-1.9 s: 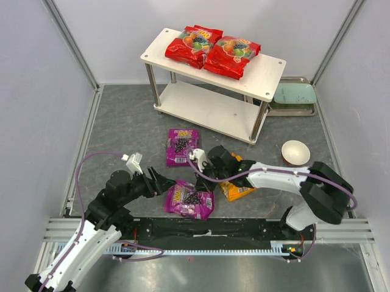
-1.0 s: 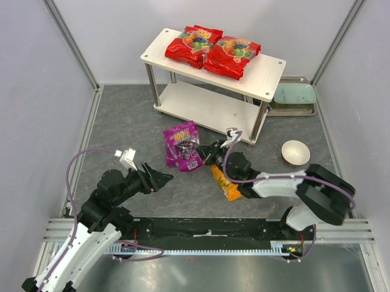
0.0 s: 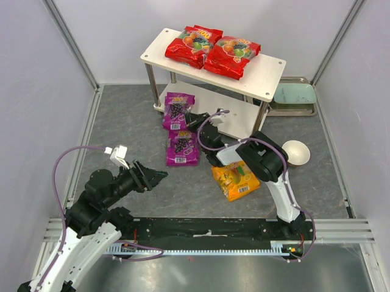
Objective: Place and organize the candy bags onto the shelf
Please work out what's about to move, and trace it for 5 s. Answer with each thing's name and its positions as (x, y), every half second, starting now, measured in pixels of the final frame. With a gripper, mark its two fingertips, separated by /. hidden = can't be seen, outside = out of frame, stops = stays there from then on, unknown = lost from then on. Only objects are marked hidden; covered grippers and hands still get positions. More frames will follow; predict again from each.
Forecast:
purple candy bag: (178, 112) (183, 101) (185, 94) stops
purple candy bag: (183, 147) (183, 147) (183, 147) (183, 147) (183, 147) (183, 147) (183, 147) (183, 147) (181, 147) (187, 150) (202, 146)
robot's right gripper: (186, 111)/(186, 111) (190, 99)/(190, 99) (192, 95)/(192, 95) (191, 90)/(196, 96) (195, 107)/(202, 114) (183, 128)/(193, 131) (189, 131)/(202, 134) (186, 142)/(199, 144) (186, 144)/(198, 146) (197, 149)/(197, 149) (209, 143)/(209, 143)

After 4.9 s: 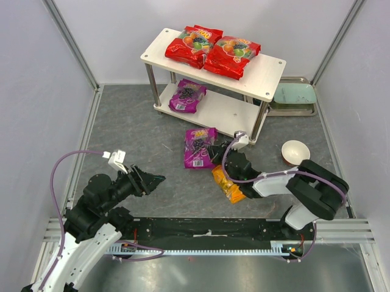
purple candy bag: (200, 148) (209, 132) (210, 110) (213, 107) (215, 106) (217, 106) (217, 107) (218, 108) (216, 114) (206, 143) (209, 161)
robot's left gripper: (156, 176)/(164, 176) (157, 177)/(165, 177) (158, 177)/(166, 177) (159, 177)/(167, 177) (160, 178)/(167, 177) (159, 178)/(167, 178) (159, 179)/(166, 179) (159, 179)/(166, 179) (159, 179)/(166, 179) (163, 176)/(170, 176) (174, 182)/(180, 180)
robot's right gripper: (208, 145)/(208, 145) (217, 130)/(217, 130) (217, 109)/(217, 109) (223, 105)/(223, 105) (220, 99)/(224, 102) (217, 96)/(228, 102) (219, 99)/(229, 106) (220, 108)/(229, 114) (221, 115)/(221, 115) (210, 144)/(210, 144) (214, 157)/(214, 157)

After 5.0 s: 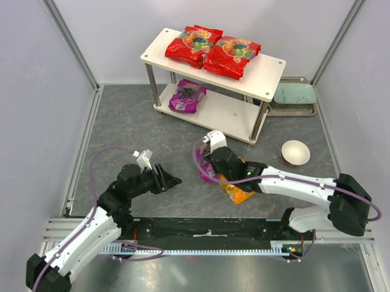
purple candy bag: (209, 162) (198, 167) (187, 172) (185, 175) (202, 177) (210, 176) (210, 176) (211, 176) (218, 171) (212, 173) (202, 178)
orange candy bag: (238, 180) (238, 180) (238, 179) (239, 179) (240, 180) (242, 180) (242, 180) (242, 180) (248, 179) stops
robot's left gripper: (174, 182)/(180, 180) (180, 183)/(185, 181) (181, 187)/(186, 185) (180, 189)/(184, 188) (177, 187)/(181, 185) (175, 188)/(178, 186) (174, 191)/(178, 189) (175, 190)/(178, 188) (177, 191)/(181, 189) (184, 183)/(186, 182) (196, 187)/(197, 186)
robot's right gripper: (214, 157)/(214, 157) (198, 167)/(198, 167) (182, 176)/(185, 173) (171, 189)/(175, 185) (169, 195)/(172, 189) (219, 158)/(230, 158) (218, 164)/(230, 163) (218, 166)/(218, 166) (224, 152)/(224, 152) (205, 166)/(205, 166) (191, 174)/(191, 174)

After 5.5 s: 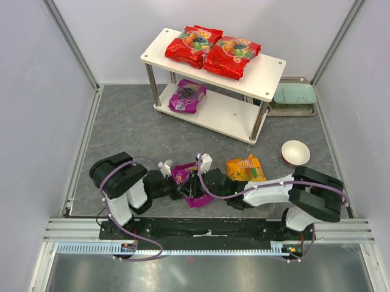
purple candy bag: (194, 184) (200, 181) (212, 171) (213, 173) (213, 173) (218, 170) (230, 164) (252, 160) (245, 163) (230, 169) (216, 174)
robot's left gripper: (197, 190)/(197, 190) (199, 193)/(199, 193) (195, 180)/(196, 180) (188, 186)/(188, 186) (186, 185)/(187, 185) (185, 186)/(186, 186) (185, 181)/(186, 181) (184, 181)/(185, 181) (182, 184)/(183, 184) stops
robot's right gripper: (178, 189)/(181, 188) (186, 182)/(195, 176) (211, 170)/(224, 168) (228, 157)/(243, 156) (217, 162)/(227, 160) (227, 155)/(227, 155) (234, 144)/(234, 144) (265, 138)/(265, 138) (234, 156)/(234, 156) (202, 177)/(213, 169) (219, 160)/(234, 155)

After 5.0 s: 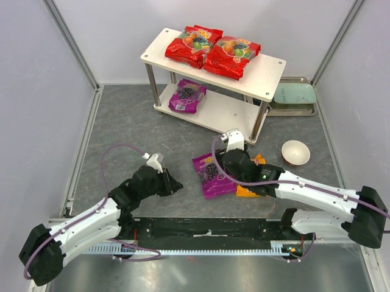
purple candy bag: (187, 96) (187, 96) (187, 96) (187, 100) (190, 110) (192, 121) (207, 144) (234, 139) (231, 161) (221, 167) (219, 169)
robot's left gripper: (180, 185)/(181, 185) (176, 183)/(182, 182) (172, 183)/(179, 182) (171, 182)/(178, 181) (171, 183)/(177, 182) (169, 181)/(176, 181) stops
robot's right gripper: (219, 160)/(235, 155) (198, 128)/(212, 129) (188, 102)/(197, 107) (190, 98)/(200, 105) (195, 97)/(196, 98) (203, 118)/(203, 118) (211, 138)/(211, 138) (240, 140)/(240, 140) (226, 162)/(226, 162) (196, 177)/(208, 166) (232, 160)/(252, 159)

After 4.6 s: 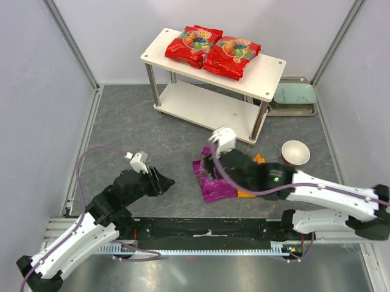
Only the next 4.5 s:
purple candy bag: (219, 169) (219, 169) (219, 169) (216, 163) (211, 154) (185, 134) (183, 118) (183, 105) (187, 100) (188, 100)
robot's right gripper: (204, 163)/(219, 154) (234, 162)/(254, 163) (229, 163)/(243, 168) (226, 166)/(226, 166) (216, 152)/(216, 152) (190, 129)/(190, 129) (186, 111)/(186, 111) (190, 98)/(190, 98) (194, 94)/(194, 94) (194, 88)/(196, 95)

